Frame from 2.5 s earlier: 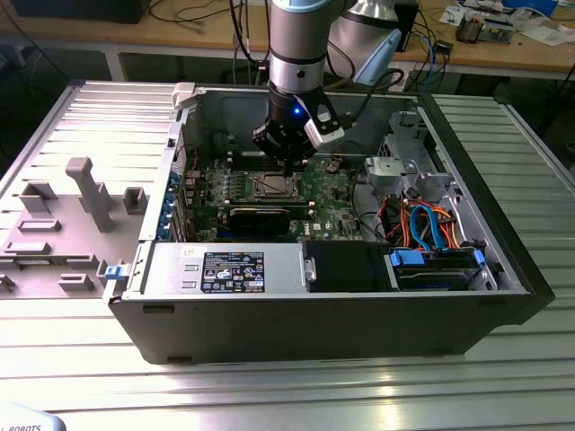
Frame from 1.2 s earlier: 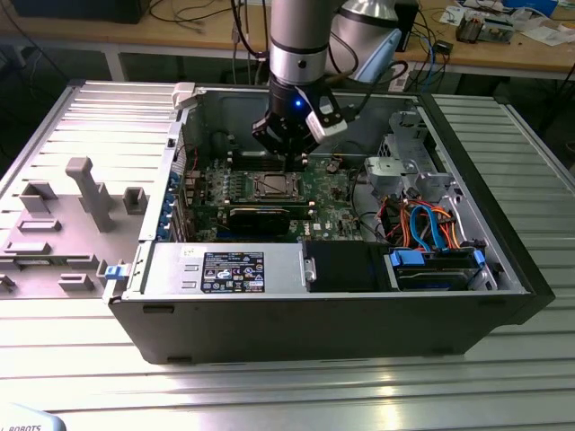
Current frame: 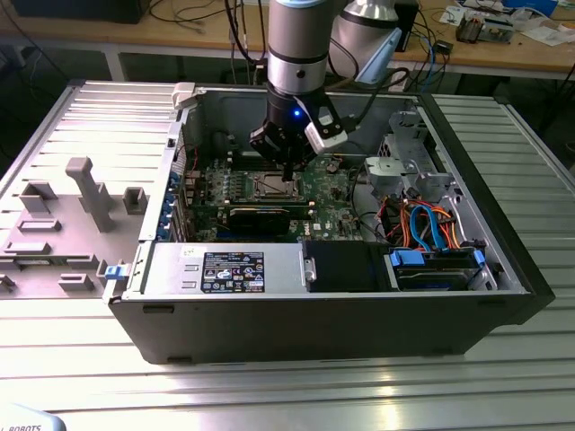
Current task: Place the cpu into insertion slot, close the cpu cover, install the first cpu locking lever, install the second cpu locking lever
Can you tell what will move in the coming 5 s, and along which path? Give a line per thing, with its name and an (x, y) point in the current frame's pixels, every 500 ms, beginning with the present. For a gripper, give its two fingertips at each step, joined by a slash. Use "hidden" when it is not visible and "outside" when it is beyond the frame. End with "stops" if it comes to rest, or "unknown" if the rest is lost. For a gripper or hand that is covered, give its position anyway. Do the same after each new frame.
second metal CPU locking lever: (292, 186) (292, 186) (292, 186) (291, 186) (289, 187) (286, 189) (282, 191) stops
gripper: (287, 177)/(287, 177) (287, 177)/(287, 177) (287, 177)/(287, 177) (285, 177)/(284, 177) (283, 182)/(282, 182) (280, 185)/(280, 185) (273, 187)/(272, 187) (265, 189)/(265, 189) stops

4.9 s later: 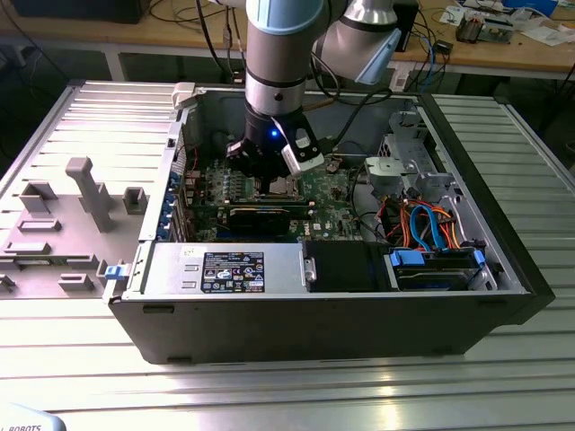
gripper: (265, 189)/(265, 189) (265, 190)/(265, 190) (263, 191)/(263, 191) (259, 195)/(259, 195) (258, 196)/(258, 196) (257, 196)/(256, 196) (256, 198)/(256, 198) stops

